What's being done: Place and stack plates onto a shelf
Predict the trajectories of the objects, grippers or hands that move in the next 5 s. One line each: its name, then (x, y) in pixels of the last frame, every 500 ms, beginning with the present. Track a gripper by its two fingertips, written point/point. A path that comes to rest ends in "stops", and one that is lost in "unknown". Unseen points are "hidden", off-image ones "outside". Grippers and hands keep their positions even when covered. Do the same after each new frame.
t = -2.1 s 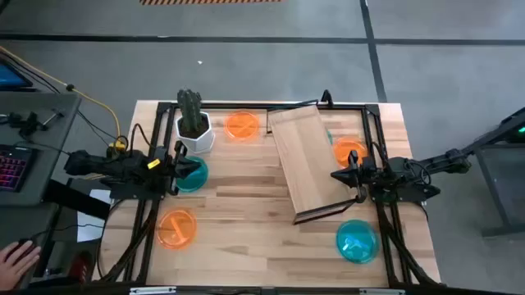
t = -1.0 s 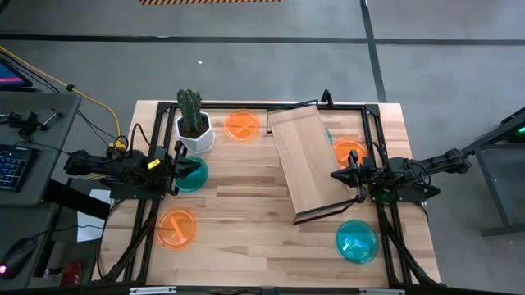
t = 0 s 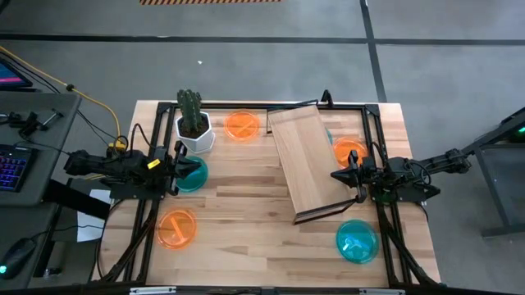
robot's left gripper: (201, 164)/(201, 165) (201, 165)/(201, 165) (201, 165)/(201, 165) (201, 165)/(201, 165) (201, 165)/(201, 165) (200, 162)/(200, 162) (197, 151)/(197, 151) stops
robot's right gripper: (331, 175)/(331, 175) (331, 175)/(331, 175) (331, 175)/(331, 175) (331, 175)/(331, 175) (331, 175)/(331, 175) (347, 156)/(347, 156) (347, 119)/(347, 119) (368, 115)/(372, 115) (361, 133)/(369, 133) (355, 140)/(362, 141) (351, 143)/(358, 141)

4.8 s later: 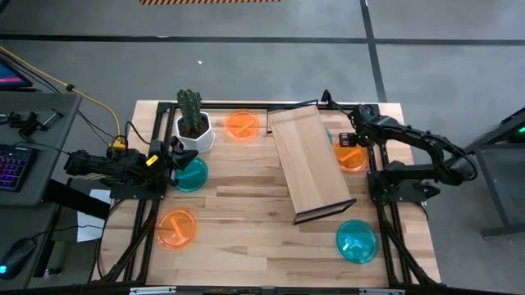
robot's right gripper: (352, 143)/(360, 142) (353, 143)/(360, 141) (350, 139)/(358, 138) (348, 134)/(355, 134) (344, 135)/(351, 135) (328, 136)/(334, 135) (345, 143)/(353, 140) (349, 158)/(357, 156) (346, 164)/(353, 161) (344, 166)/(351, 163) (341, 168)/(347, 164)

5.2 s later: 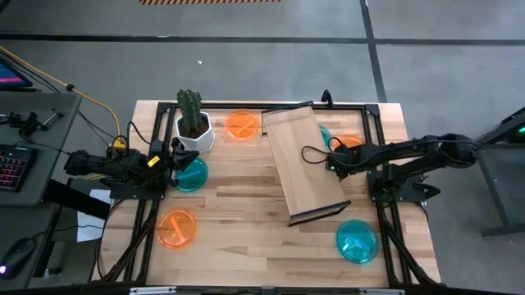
robot's right gripper: (341, 169)/(348, 164) (343, 165)/(347, 162) (344, 163)/(347, 161) (347, 161)/(347, 161) (346, 153)/(346, 153) (346, 150)/(346, 150) (343, 158)/(344, 158) (332, 158)/(339, 156) (330, 159)/(338, 155) (335, 157)/(339, 155) (339, 154)/(339, 154)

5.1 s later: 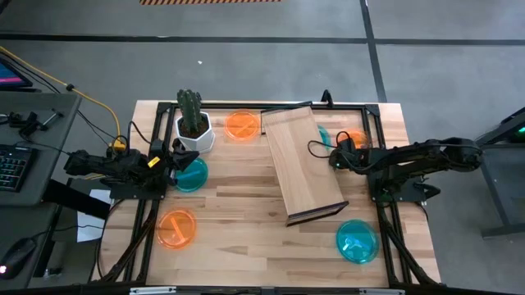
orange plate: (351, 145) (351, 142) (352, 138) (351, 136) (346, 138) (348, 139) (347, 139) (347, 139) (344, 140) (341, 141) (339, 137)
robot's right gripper: (340, 152)/(340, 152) (341, 145)/(341, 145) (338, 139)/(338, 139) (337, 136)/(337, 136) (339, 130)/(339, 130) (341, 128)/(341, 128) (353, 122)/(353, 122) (352, 130)/(360, 130) (355, 133)/(363, 133) (348, 136)/(356, 137) (352, 138)/(352, 138)

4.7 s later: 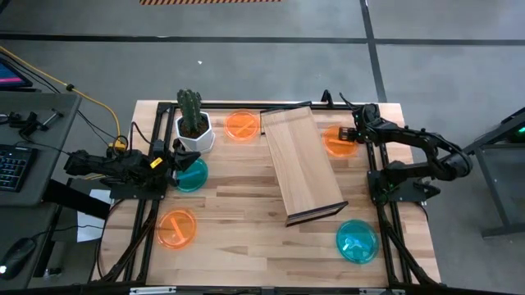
orange plate: (340, 141) (338, 135) (332, 134) (331, 134) (331, 134) (331, 134) (331, 134) (331, 134) (331, 134) (331, 132) (328, 130)
robot's right gripper: (350, 139)/(355, 139) (352, 137)/(352, 137) (350, 132)/(350, 132) (355, 124)/(355, 124) (351, 132)/(351, 132) (349, 134)/(355, 136) (348, 131)/(354, 134) (348, 131)/(354, 133) (344, 130)/(350, 132) (345, 133)/(347, 134) (343, 133)/(343, 133)

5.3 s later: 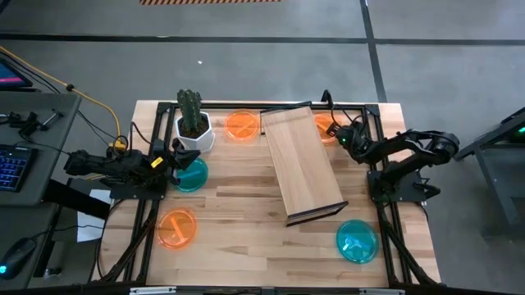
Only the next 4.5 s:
orange plate: (323, 129) (324, 126) (331, 121) (340, 109) (329, 108) (311, 118) (293, 131) (290, 133) stops
robot's right gripper: (340, 128)/(340, 128) (340, 124)/(340, 124) (350, 119)/(350, 119) (359, 110)/(359, 110) (352, 101)/(352, 101) (319, 117)/(319, 117) (308, 119)/(308, 119) stops

